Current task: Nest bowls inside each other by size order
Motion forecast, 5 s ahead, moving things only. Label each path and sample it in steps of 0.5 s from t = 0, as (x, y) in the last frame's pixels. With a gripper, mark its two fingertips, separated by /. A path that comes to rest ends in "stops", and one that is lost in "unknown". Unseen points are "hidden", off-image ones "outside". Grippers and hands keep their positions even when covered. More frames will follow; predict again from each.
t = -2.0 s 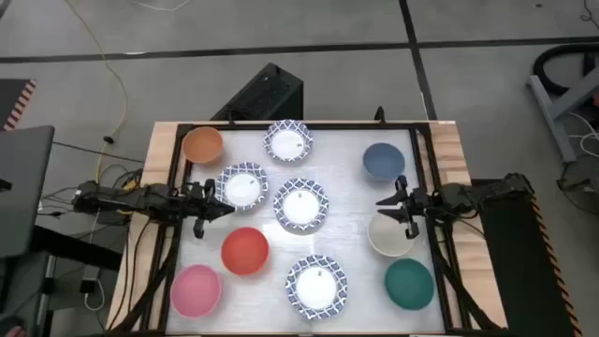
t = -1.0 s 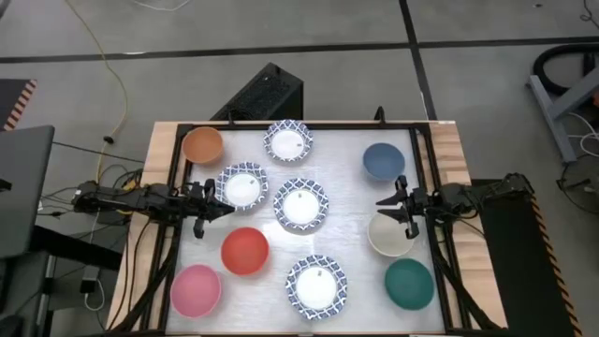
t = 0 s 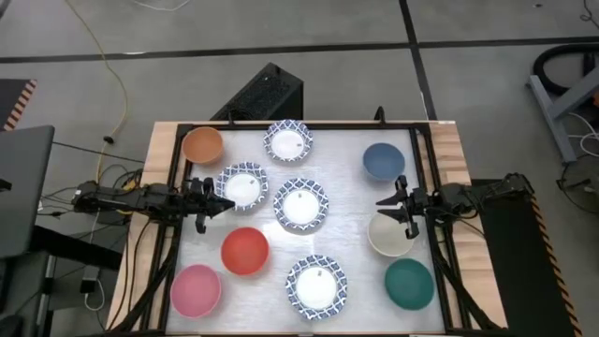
robot's left gripper: (235, 205)/(235, 205) (227, 186)/(227, 186) (227, 159)/(227, 163) (249, 166)/(251, 171) (237, 168)/(237, 173) (218, 155)/(222, 159) (215, 162)/(218, 165) stops
robot's right gripper: (377, 211)/(375, 204) (377, 211)/(375, 204) (377, 211)/(375, 203) (379, 210)/(376, 207) (382, 199)/(379, 196) (362, 184)/(363, 180) (345, 196)/(350, 192) (335, 218)/(342, 213) (323, 202)/(333, 198) (317, 198)/(327, 194) (321, 199)/(325, 197)

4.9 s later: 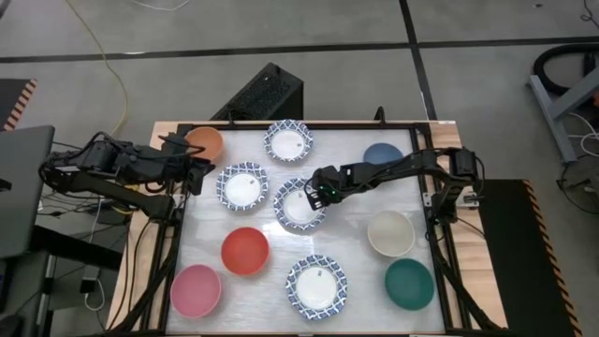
blue patterned paper plate: (300, 204) (300, 210) (307, 234) (313, 258) (319, 282) (319, 288) stops
robot's left gripper: (212, 161)/(216, 166) (210, 158)/(214, 163) (210, 158)/(214, 162) (208, 155)/(213, 159) (208, 154)/(213, 158) (208, 154)/(213, 158) (208, 154)/(213, 158) (208, 154)/(213, 158) (208, 153)/(213, 157) (210, 157)/(215, 162) (221, 164)/(228, 173)
robot's right gripper: (320, 199)/(326, 197) (320, 200)/(320, 200) (332, 231)/(332, 230) (331, 263)/(331, 262) (334, 265)/(334, 265) (332, 273)/(332, 273) (330, 270)/(330, 269) (327, 270)/(328, 270) (333, 268)/(334, 266) (329, 269)/(334, 259) (324, 250)/(329, 238)

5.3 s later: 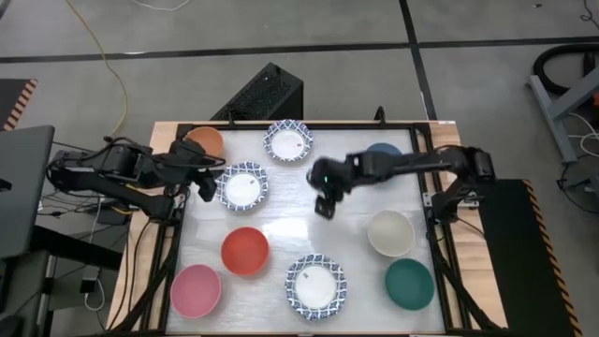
blue patterned paper plate: (288, 141) (288, 141) (288, 141) (288, 141) (288, 141) (289, 141) (290, 140) (286, 147) (283, 175) (295, 203) (311, 230)
robot's right gripper: (314, 204)/(319, 191) (303, 153)/(306, 138) (301, 154)/(301, 140) (297, 162)/(295, 148) (299, 164)/(297, 152) (300, 160)/(299, 155) (301, 158)/(301, 158) (296, 156)/(296, 156) (299, 182)/(299, 181) (318, 228)/(318, 228) (330, 246)/(330, 245)

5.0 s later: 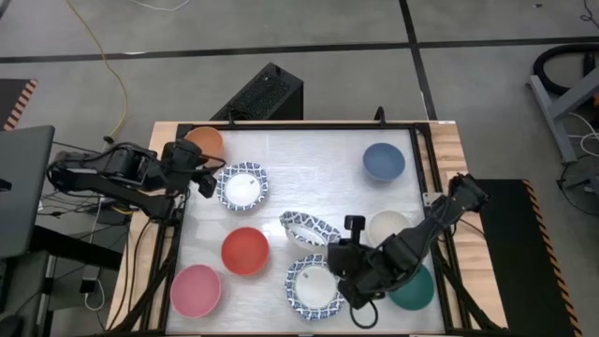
blue patterned paper plate: (311, 230) (311, 241) (318, 247) (317, 255) (316, 263) (316, 269) (316, 276) (316, 279) stops
robot's left gripper: (210, 160)/(219, 168) (221, 168)/(228, 175) (227, 173)/(234, 180) (228, 181)/(233, 189) (227, 179)/(233, 186) (227, 178)/(233, 186) (227, 178)/(233, 185) (227, 178)/(233, 185) (227, 179)/(233, 187) (234, 191)/(239, 202) (236, 195)/(240, 206)
robot's right gripper: (330, 246)/(330, 245) (333, 248)/(333, 248) (340, 255)/(340, 255) (332, 260)/(331, 260) (336, 275)/(336, 274) (339, 281)/(338, 281) (338, 290)/(338, 289) (339, 298)/(337, 292) (339, 305)/(336, 290) (329, 296)/(332, 281) (349, 278)/(357, 262)

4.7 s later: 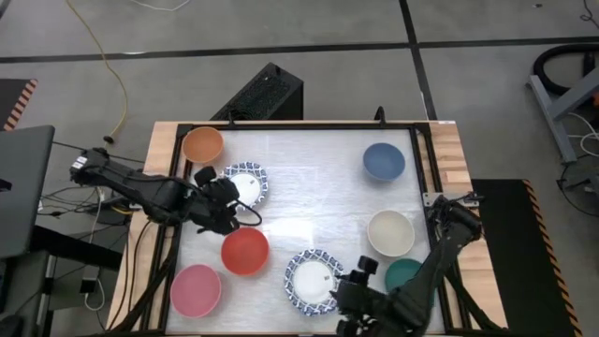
blue patterned paper plate: (242, 186) (242, 186) (242, 186) (242, 186) (242, 186) (243, 187) (247, 186) (264, 183) (277, 197) stops
robot's left gripper: (235, 191)/(239, 202) (230, 201)/(233, 212) (223, 203)/(226, 214) (231, 201)/(233, 212) (239, 203)/(239, 214) (239, 209)/(239, 214) (242, 208)/(242, 209) (256, 200)/(256, 200) (259, 215)/(259, 215) stops
robot's right gripper: (331, 291)/(336, 276) (355, 272)/(362, 255) (364, 246)/(371, 231) (363, 238)/(371, 225) (364, 240)/(371, 227) (363, 240)/(371, 227) (363, 238)/(371, 226) (356, 217)/(368, 213) (345, 198)/(356, 195) (315, 186)/(324, 181) (305, 182)/(313, 176)

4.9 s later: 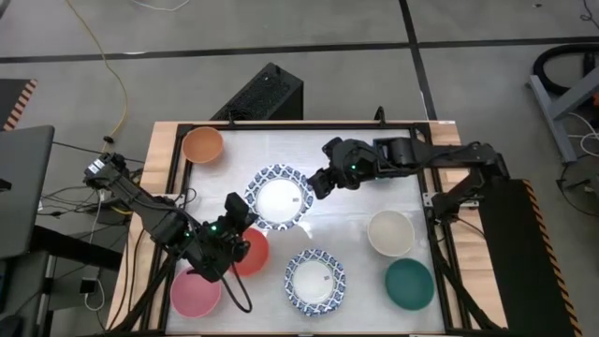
blue patterned paper plate: (279, 198) (277, 195) (278, 194) (295, 212) (320, 221) (356, 204) (370, 206) (347, 241) (323, 275) stops
robot's left gripper: (259, 216)/(259, 216) (259, 213)/(259, 213) (260, 210)/(260, 211) (250, 195)/(252, 205) (233, 200)/(237, 212) (232, 206)/(236, 217) stops
robot's right gripper: (306, 181)/(314, 176) (293, 193)/(301, 188) (298, 190)/(299, 190) (310, 190)/(310, 190) (333, 221)/(333, 221) (378, 172)/(378, 172) (369, 192)/(369, 192) (350, 240)/(350, 240) (333, 260)/(333, 260) (329, 257)/(329, 256) (329, 263)/(332, 259)

